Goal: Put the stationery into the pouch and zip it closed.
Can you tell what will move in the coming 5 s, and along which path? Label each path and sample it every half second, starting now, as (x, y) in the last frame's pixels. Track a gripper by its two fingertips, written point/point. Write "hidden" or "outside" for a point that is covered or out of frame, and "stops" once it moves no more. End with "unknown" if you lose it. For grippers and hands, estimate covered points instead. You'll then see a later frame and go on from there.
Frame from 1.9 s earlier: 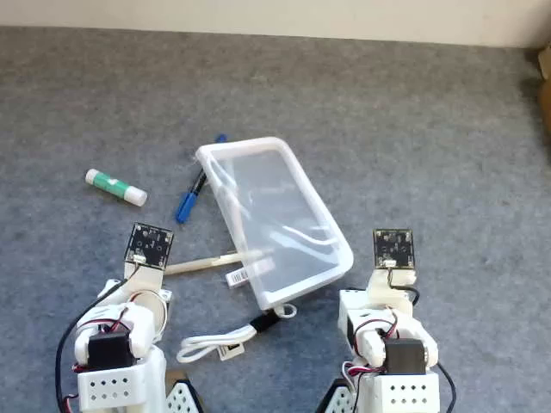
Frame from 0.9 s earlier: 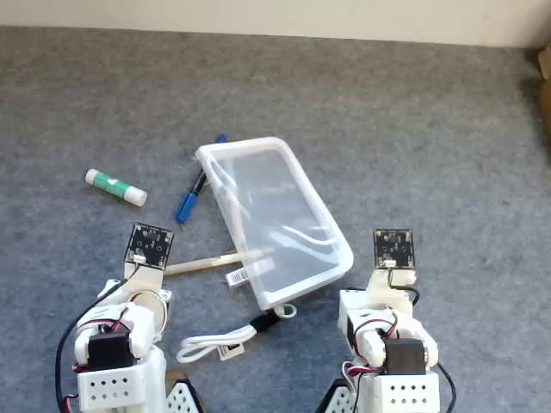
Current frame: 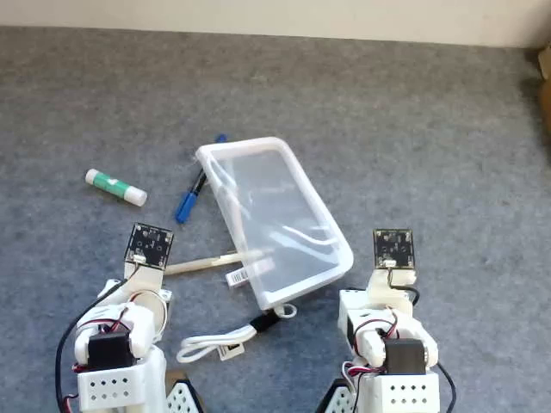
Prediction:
translucent zip pouch: (274, 220) (274, 220) (274, 220) (274, 220) (274, 220) (274, 220) (274, 220) (274, 217) (274, 214) (275, 206) (277, 205)
right gripper: (372, 284)/(381, 284) (372, 284)/(381, 284) (377, 281)/(386, 281) (361, 282)/(370, 281) (349, 281)/(359, 278) (323, 282)/(340, 277) (269, 308)/(301, 303) (257, 313)/(294, 308) (253, 307)/(291, 303) (254, 303)/(290, 300) (272, 311)/(301, 292)

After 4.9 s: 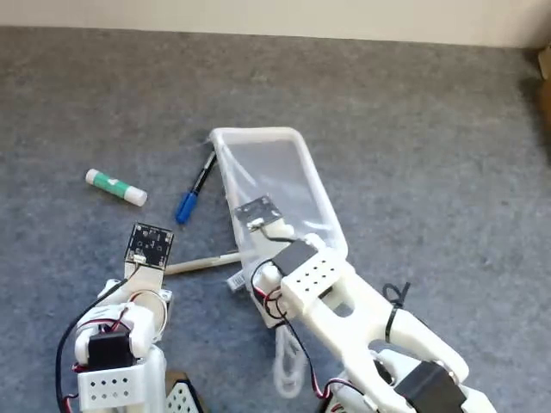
translucent zip pouch: (277, 205) (277, 205) (277, 205) (277, 205) (277, 205) (277, 205) (277, 205) (277, 204) (277, 201) (277, 195) (278, 190)
right gripper: (272, 311)/(301, 293) (274, 313)/(301, 291) (274, 313)/(301, 293) (270, 314)/(297, 293) (267, 315)/(292, 296) (269, 314)/(283, 303) (272, 311)/(281, 305) (272, 308)/(281, 302) (269, 293)/(278, 287) (266, 279)/(275, 273) (267, 266)/(276, 260)

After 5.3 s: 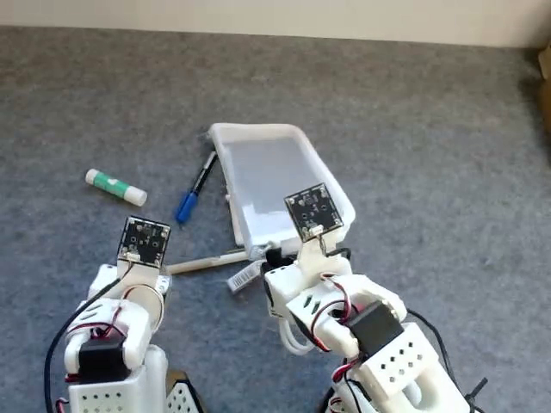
translucent zip pouch: (279, 187) (279, 183) (269, 193) (268, 193) (267, 193) (266, 193) (258, 190) (249, 187) (241, 183) (233, 178) (235, 184)
left gripper: (146, 256)/(155, 258) (143, 236)/(187, 240) (157, 231)/(230, 244) (158, 235)/(231, 248) (159, 238)/(232, 252) (160, 241)/(233, 256) (164, 234)/(213, 244) (167, 227)/(193, 231) (170, 222)/(176, 221) stops
right gripper: (268, 258)/(277, 252) (264, 250)/(275, 244) (236, 260)/(250, 250) (238, 259)/(252, 250) (241, 259)/(254, 250) (244, 258)/(256, 250) (249, 258)/(261, 250) (254, 259)/(266, 251) (266, 255)/(277, 248) (303, 236)/(315, 231) (299, 243)/(313, 237)

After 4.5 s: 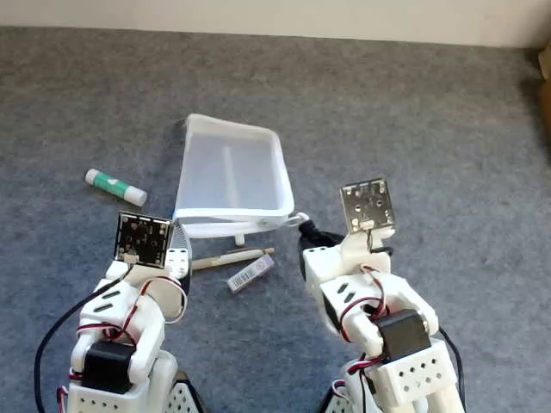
translucent zip pouch: (233, 178) (235, 184) (237, 189) (238, 194) (225, 194) (187, 176) (154, 182) (137, 182) (122, 182) stops
left gripper: (170, 222)/(176, 221) (170, 219)/(178, 220) (171, 216)/(179, 218) (172, 213)/(180, 217) (157, 206)/(165, 210) (115, 199)/(124, 201) (87, 205)/(95, 207) (71, 207)/(80, 207) (57, 209)/(66, 208) (52, 211)/(60, 208) (53, 211)/(61, 209)
right gripper: (303, 236)/(315, 231) (299, 243)/(313, 237) (295, 251)/(311, 243) (291, 259)/(308, 250) (294, 257)/(325, 243) (295, 257)/(325, 242) (293, 252)/(323, 238) (284, 241)/(313, 229) (269, 225)/(298, 215) (234, 194)/(262, 185) (216, 187)/(244, 179)

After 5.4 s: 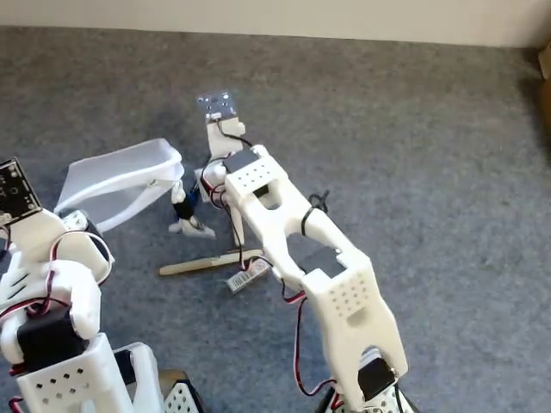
pastel highlighter pen: (233, 196) (237, 203) (256, 215) (259, 217) (261, 218) (261, 218) (264, 218) (269, 213) (271, 212) (259, 206) (247, 200)
right gripper: (214, 190)/(240, 182) (230, 198)/(256, 187) (247, 213)/(272, 198) (253, 216)/(274, 201) (255, 219)/(269, 209) (255, 219)/(266, 214) (258, 216)/(269, 211) (259, 206)/(270, 200) (262, 204)/(273, 198) (247, 196)/(260, 190) (232, 188)/(247, 181)

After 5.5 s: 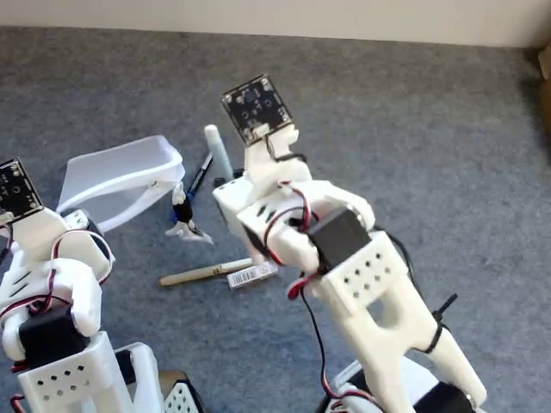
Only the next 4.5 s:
pastel highlighter pen: (234, 194) (205, 177) (179, 192) (188, 192) (162, 183) (153, 191) (145, 201) (119, 198) (104, 195) (100, 196)
right gripper: (217, 181)/(234, 173) (193, 168)/(211, 158) (168, 188)/(192, 176) (174, 193)/(191, 177) (149, 183)/(168, 169) (142, 188)/(160, 176) (136, 204)/(152, 184) (132, 210)/(156, 179) (143, 211)/(174, 177) (158, 209)/(195, 179)

